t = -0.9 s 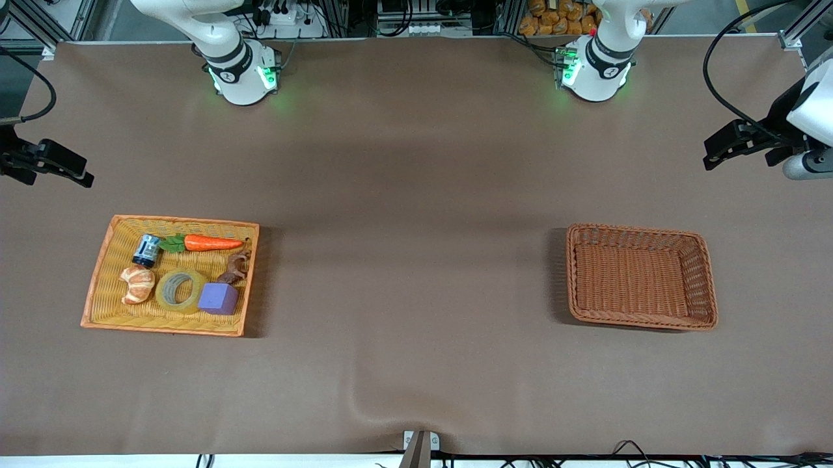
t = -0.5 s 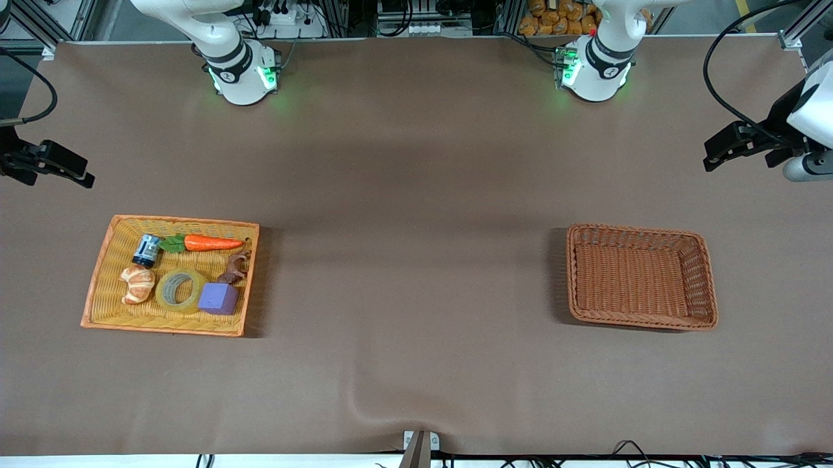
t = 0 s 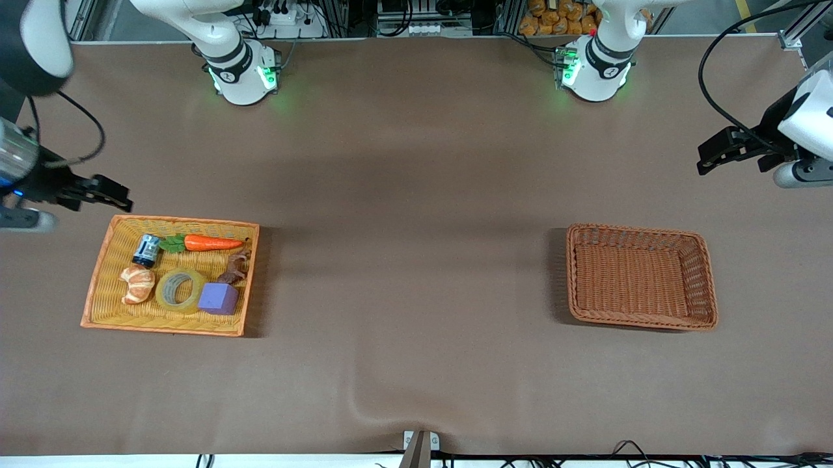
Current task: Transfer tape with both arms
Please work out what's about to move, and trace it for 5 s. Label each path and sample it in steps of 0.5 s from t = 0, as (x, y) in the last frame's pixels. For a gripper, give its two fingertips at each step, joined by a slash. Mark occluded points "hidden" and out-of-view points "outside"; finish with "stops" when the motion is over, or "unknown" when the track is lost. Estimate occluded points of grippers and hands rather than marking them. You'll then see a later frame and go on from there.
yellow tape roll: (181, 290) (181, 290) (181, 290) (181, 290) (181, 290) (242, 274) (311, 255) (378, 241) (445, 233) (458, 231) (458, 231)
robot's left gripper: (702, 170)/(758, 167) (697, 176)/(751, 173) (693, 176)/(747, 173) (693, 176)/(748, 174) (694, 176)/(749, 174) (718, 170)/(775, 170) (736, 165)/(795, 165) (728, 169)/(787, 170) (715, 185)/(770, 187) (643, 215)/(691, 214) (552, 220)/(594, 218)
robot's right gripper: (78, 205)/(126, 206) (140, 251)/(180, 246) (165, 284)/(200, 273) (174, 284)/(199, 276) (182, 280)/(199, 274) (186, 273)/(194, 270) (222, 251)/(232, 248) (415, 225)/(425, 226) (454, 235)/(468, 238) (356, 251)/(397, 254) (213, 238)/(259, 234)

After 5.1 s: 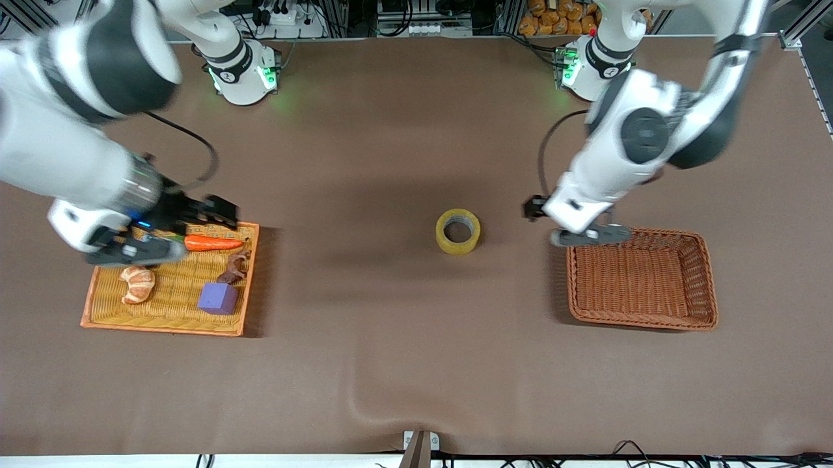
yellow tape roll: (458, 231) (457, 232) (457, 233) (456, 234) (512, 252) (565, 265) (596, 268) (627, 271) stops
robot's left gripper: (534, 218)/(575, 215) (461, 207)/(497, 202) (459, 221)/(492, 214) (467, 227)/(479, 224) (506, 248)/(514, 245) (624, 265)/(632, 263) (646, 267)/(654, 266) (673, 289)/(708, 283) (705, 239)/(758, 232) (714, 207)/(771, 199) (723, 193)/(777, 185)
robot's right gripper: (190, 231)/(237, 226) (79, 195)/(133, 197) (48, 172)/(98, 175) (46, 168)/(97, 170) (34, 167)/(88, 169) stops

